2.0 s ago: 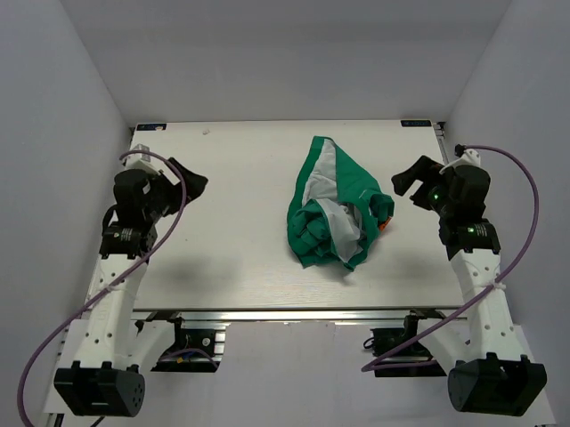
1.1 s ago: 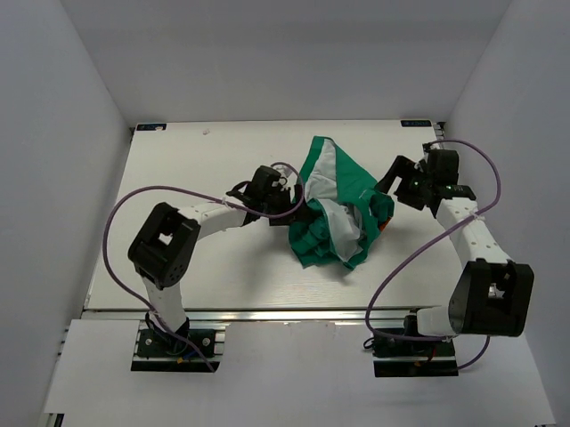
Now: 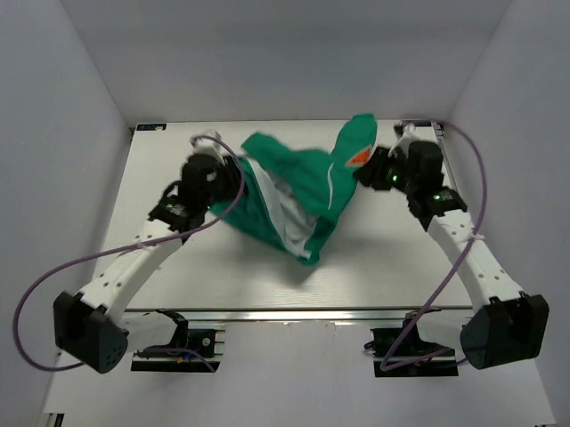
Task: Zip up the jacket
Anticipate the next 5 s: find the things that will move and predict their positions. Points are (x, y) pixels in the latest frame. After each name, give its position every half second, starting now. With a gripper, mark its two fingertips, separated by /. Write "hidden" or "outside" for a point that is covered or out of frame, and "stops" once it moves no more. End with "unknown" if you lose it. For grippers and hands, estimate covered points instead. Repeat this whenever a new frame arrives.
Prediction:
green jacket with orange G: (300, 189) (293, 208) (293, 208) (294, 199) (285, 200) (283, 201) (285, 201) (289, 201) (289, 205) stops
robot's left gripper: (236, 181)/(248, 178) (218, 224)/(247, 217) (214, 217)/(238, 208) (218, 216)/(218, 216) (204, 226)/(213, 219) (205, 250)/(226, 234) (229, 250)/(241, 242) (214, 227)/(214, 227) (205, 220)/(215, 215) (187, 210)/(212, 195) (243, 172)/(267, 166)
robot's right gripper: (353, 171)/(362, 172) (351, 201)/(377, 204) (334, 244)/(351, 245) (373, 228)/(373, 228) (340, 218)/(368, 216) (299, 277)/(318, 258) (289, 273)/(296, 265) (321, 248)/(321, 248) (342, 234)/(342, 234) (347, 226)/(373, 226) (314, 257)/(339, 254)

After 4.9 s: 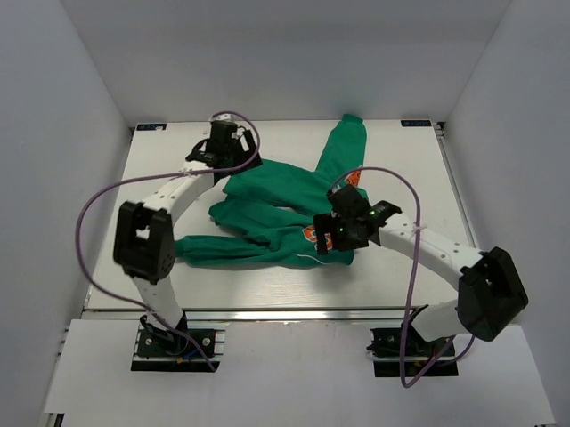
green jacket with orange G: (289, 208) (291, 207) (302, 209) (306, 210) (302, 203) (299, 190) (299, 185) (299, 185) (299, 190) (299, 195) (299, 195)
robot's left gripper: (233, 170)/(257, 161) (245, 187)/(268, 181) (256, 260)/(281, 255) (256, 238)/(282, 233) (249, 218)/(274, 212) (252, 213)/(275, 206) (247, 211)/(271, 204) (247, 234)/(270, 226) (247, 237)/(271, 229) (242, 239)/(266, 231) (240, 240)/(264, 233)
robot's right gripper: (319, 252)/(345, 248) (319, 242)/(343, 245) (322, 161)/(343, 163) (336, 168)/(359, 167) (327, 244)/(351, 243) (334, 192)/(356, 194) (329, 195)/(355, 191) (330, 221)/(331, 221) (324, 219)/(324, 219) (340, 259)/(349, 259) (322, 253)/(344, 244)

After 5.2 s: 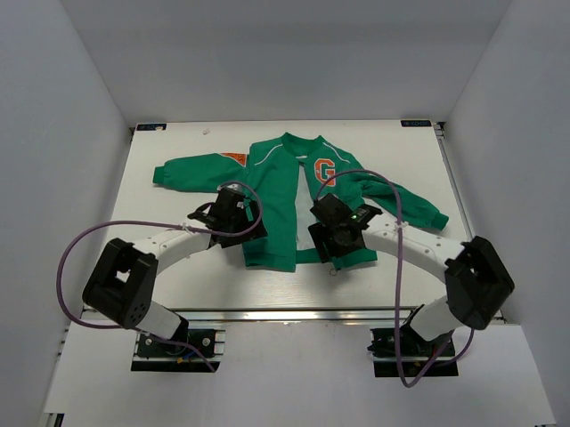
robot's left gripper: (240, 241)/(265, 234) (243, 242)/(269, 237) (249, 248)/(276, 246) (265, 255)/(292, 257) (263, 262)/(290, 263) (266, 262)/(287, 263) (264, 264)/(288, 267) (264, 267)/(288, 269) (276, 269)/(280, 270) (278, 273)/(279, 273) (292, 248)/(293, 248)
robot's right gripper: (325, 258)/(346, 250) (336, 266)/(346, 262) (342, 265)/(342, 265) (332, 261)/(332, 261) (335, 272)/(335, 272) (337, 269)/(337, 269) (339, 267)/(339, 267) (339, 266)/(339, 266) (340, 266)/(340, 266) (338, 265)/(338, 265) (320, 243)/(320, 243)

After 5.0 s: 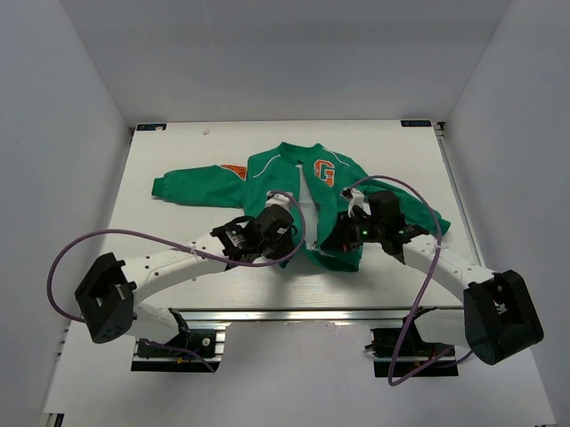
robot's left gripper: (292, 249)/(293, 249) (281, 272)/(282, 272) (276, 288)/(289, 290) (273, 288)/(290, 291) (269, 287)/(294, 289) (273, 289)/(294, 290) (271, 288)/(294, 289) (269, 288)/(296, 289) (269, 287)/(298, 288) (270, 286)/(297, 286) (280, 287)/(290, 287)
robot's right gripper: (321, 246)/(321, 246) (321, 245)/(321, 245) (328, 258)/(328, 258) (329, 259)/(329, 259) (331, 261)/(331, 261) (331, 261)/(331, 261) stops

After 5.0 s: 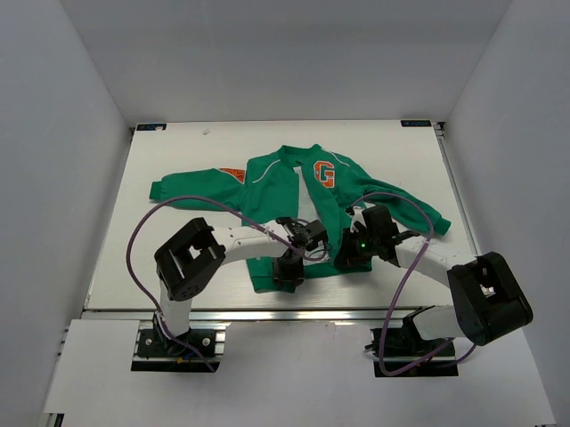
robot's left gripper: (280, 286)/(291, 287) (281, 286)/(282, 286) (286, 267)/(286, 267) (294, 228)/(295, 228) (305, 226)/(305, 226) (302, 232)/(302, 232) (302, 234)/(303, 235) (302, 233)/(303, 233) (303, 236)/(303, 236) stops
robot's right gripper: (335, 262)/(335, 262) (335, 262)/(335, 262) (328, 256)/(328, 256) (319, 235)/(319, 235) (316, 240)/(316, 240) stops

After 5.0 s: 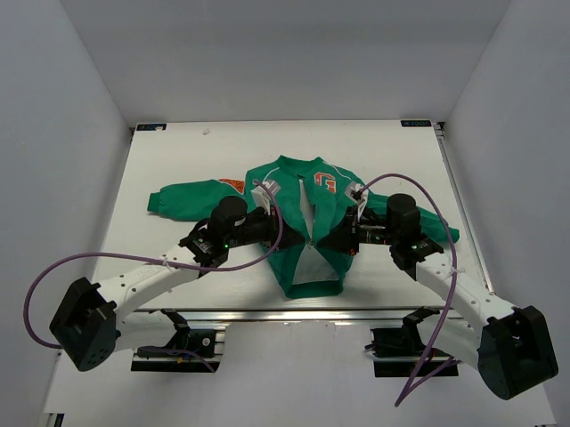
robot's left gripper: (304, 238)/(304, 239) (304, 240)/(304, 240) (303, 242)/(303, 242) (303, 243)/(303, 243) (301, 245)/(302, 246) (302, 244)/(307, 247) (305, 245)/(306, 246) (304, 242)/(304, 242) (301, 245)/(301, 245) (301, 255)/(301, 255) (301, 256)/(301, 256)
robot's right gripper: (316, 243)/(316, 243) (317, 243)/(317, 243) (317, 244)/(317, 244) (316, 244)/(316, 244) (314, 246)/(314, 246) (315, 247)/(315, 247) (314, 248)/(314, 248) (312, 241)/(312, 241) (311, 239)/(314, 238) (314, 249)/(324, 244) (310, 276)/(321, 264)

